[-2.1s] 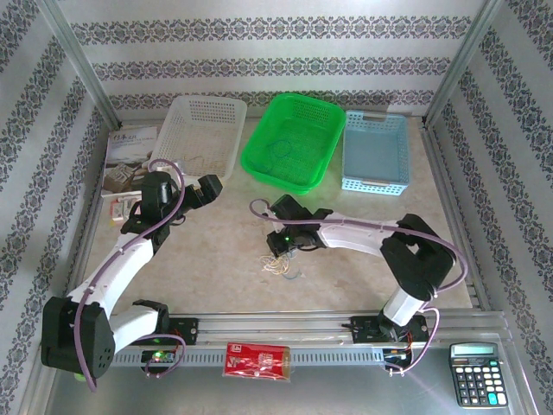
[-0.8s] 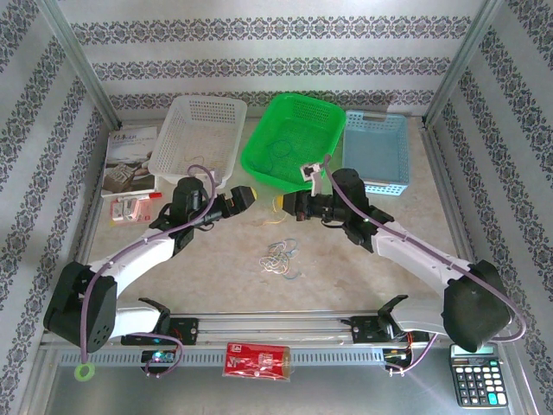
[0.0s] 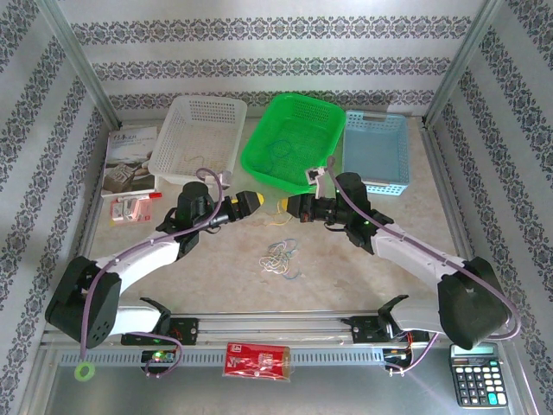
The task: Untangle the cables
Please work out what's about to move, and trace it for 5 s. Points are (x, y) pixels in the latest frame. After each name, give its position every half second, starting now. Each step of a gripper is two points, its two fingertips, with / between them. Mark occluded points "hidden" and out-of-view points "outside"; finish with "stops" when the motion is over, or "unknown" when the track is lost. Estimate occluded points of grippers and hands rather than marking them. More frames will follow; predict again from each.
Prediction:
yellow cable: (280, 215) (282, 216) (283, 218) (283, 219) (285, 219) (277, 198) (249, 151) (217, 143) (219, 153) stops
robot's left gripper: (251, 203)/(263, 199) (265, 214)/(276, 217) (276, 226)/(285, 230) (282, 231)/(284, 233) (284, 229)/(284, 229) (289, 215)/(289, 215) (245, 148)/(245, 148) (220, 122)/(221, 122) (206, 125)/(225, 124) (204, 142)/(228, 137) (209, 190)/(230, 182)
robot's right gripper: (282, 203)/(282, 203) (283, 206)/(283, 206) (283, 206)/(283, 206) (283, 206)/(283, 206) (285, 207)/(292, 209) (294, 213)/(303, 215) (296, 217)/(305, 219) (297, 217)/(306, 218) (294, 220)/(305, 221) (291, 218)/(304, 216) (267, 225)/(280, 218)

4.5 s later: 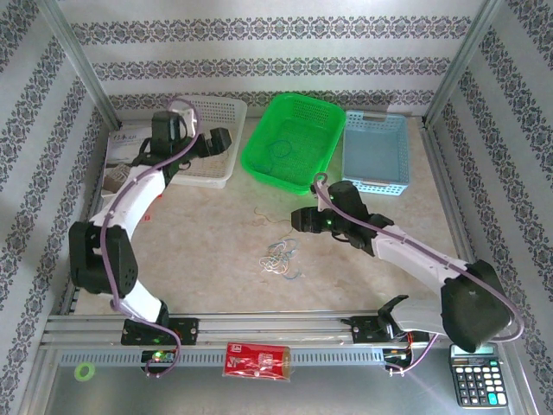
yellow cable: (276, 222) (276, 222) (276, 222) (277, 225) (277, 229) (266, 235) (259, 234) (256, 232) (256, 229) (257, 220) (257, 211)
robot's left gripper: (204, 141)/(228, 136) (209, 190)/(230, 181) (196, 194)/(217, 183) (196, 195)/(216, 183) (198, 195)/(217, 184) (211, 196)/(226, 186) (236, 197)/(246, 190) (246, 193)/(251, 190) (250, 193)/(251, 193) (252, 179)/(252, 179) (253, 179)/(254, 178)
robot's right gripper: (291, 218)/(304, 216) (268, 225)/(281, 218) (266, 226)/(277, 219) (272, 223)/(273, 222) (272, 220)/(272, 220) (261, 216)/(261, 216) (253, 220)/(253, 219) (252, 220)/(252, 220) (252, 220)/(252, 220) (250, 222)/(260, 213) (256, 210)/(267, 201)

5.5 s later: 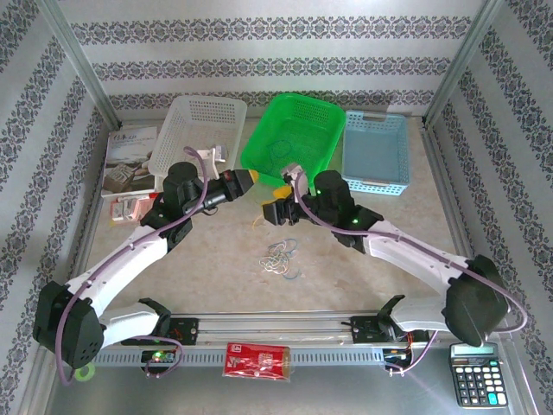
yellow cable: (258, 208) (257, 195) (254, 186) (230, 145) (217, 124) (219, 127) (224, 134) (228, 140) stops
robot's left gripper: (257, 175)/(258, 175) (259, 173)/(259, 173) (257, 169)/(257, 169) (234, 126)/(235, 126) (208, 96)/(208, 96) (197, 94)/(217, 90) (191, 107)/(219, 104) (211, 160)/(237, 158) (217, 182)/(242, 178) (218, 181)/(242, 177) (216, 185)/(238, 180)
robot's right gripper: (261, 205)/(273, 195) (250, 199)/(260, 193) (252, 211)/(263, 204) (257, 227)/(268, 220) (281, 213)/(293, 207) (287, 215)/(299, 211) (288, 215)/(301, 212) (281, 243)/(295, 237) (275, 238)/(289, 231) (280, 240)/(288, 236) (278, 223)/(278, 223)

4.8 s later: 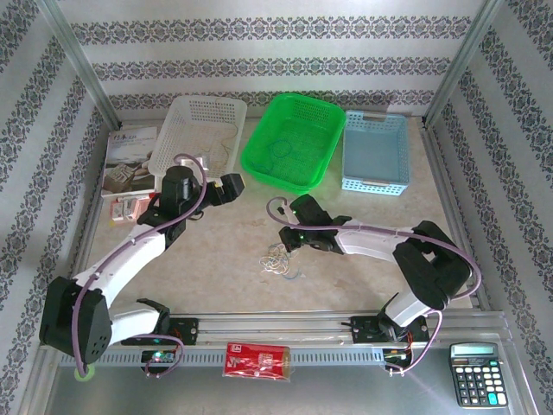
white cable: (276, 260) (270, 239) (271, 229) (274, 222) (273, 220) (273, 197) (277, 221) (282, 245) (275, 254) stops
white cable: (275, 263) (269, 246) (270, 239) (276, 236) stops
blue cable: (287, 258) (280, 241) (281, 237) stops
yellow cable: (274, 265) (268, 249) (270, 244) (273, 239) (273, 238) (274, 239) stops
robot's left gripper: (218, 184)/(242, 179) (221, 182)/(241, 181) (246, 207)/(264, 217) (263, 206)/(280, 217) (275, 205)/(280, 208) (275, 213)/(276, 214) (277, 206)/(278, 206) (271, 226)/(273, 227) (272, 225)/(272, 225) (273, 219)/(273, 219) (273, 218)/(274, 218)
robot's right gripper: (283, 236)/(283, 235) (273, 203)/(273, 203) (277, 186)/(277, 186) (275, 184)/(276, 184) (271, 172)/(271, 172) (274, 133)/(275, 133) (288, 105)/(288, 105) (311, 63)/(311, 63) (300, 143)/(303, 143) (291, 247)/(304, 242) (284, 266)/(298, 259)

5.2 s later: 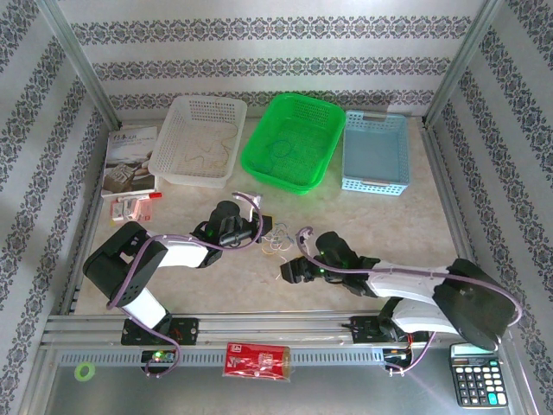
white cable: (276, 250) (276, 247) (282, 199) (286, 162) (296, 135) (296, 136) (368, 116) (370, 140) (371, 149) (371, 159) (371, 160)
robot's left gripper: (273, 218)/(274, 219) (273, 218)/(274, 218) (271, 220)/(273, 221) (272, 220)/(274, 221) (270, 223)/(272, 224) (268, 216)/(274, 219) (260, 208)/(273, 214) (246, 200)/(268, 210) (240, 198)/(263, 207) (235, 197)/(260, 205) (231, 202)/(257, 208)
robot's right gripper: (280, 268)/(294, 262) (275, 252)/(275, 252) (290, 183)/(290, 183) (279, 150)/(279, 150) (286, 101)/(286, 101) (325, 78)/(325, 78) (376, 78)/(377, 78) (382, 101)/(382, 102) (377, 116)/(386, 122) (369, 119)/(381, 127) (307, 172)/(319, 174)

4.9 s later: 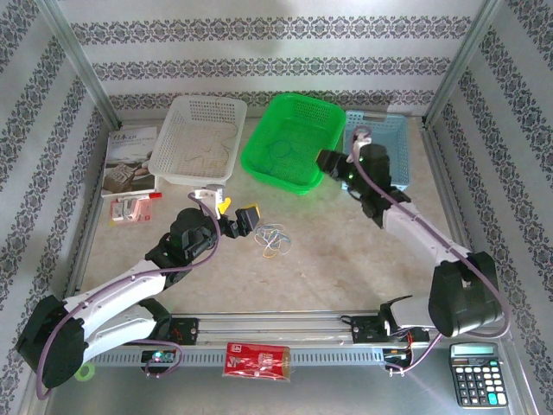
white cable: (272, 238) (272, 238) (272, 238) (271, 238) (270, 236) (270, 232) (270, 227) (271, 205) (280, 182) (300, 162) (292, 162)
robot's left gripper: (231, 200)/(256, 206) (234, 212)/(259, 217) (226, 212)/(252, 213) (224, 213)/(250, 214) (225, 216)/(251, 216) (238, 223)/(262, 229) (254, 218)/(275, 227) (265, 226)/(271, 229) (264, 234)/(264, 234) (262, 238)/(262, 238) (256, 233)/(267, 238)
robot's right gripper: (321, 153)/(334, 157) (285, 228)/(298, 227) (276, 237)/(290, 232) (269, 232)/(277, 229) (273, 226)/(273, 226) (272, 216)/(272, 216) (270, 213)/(271, 212) (276, 184)/(277, 184) (304, 146)/(304, 146) (333, 109)/(334, 109) (324, 106)/(324, 106)

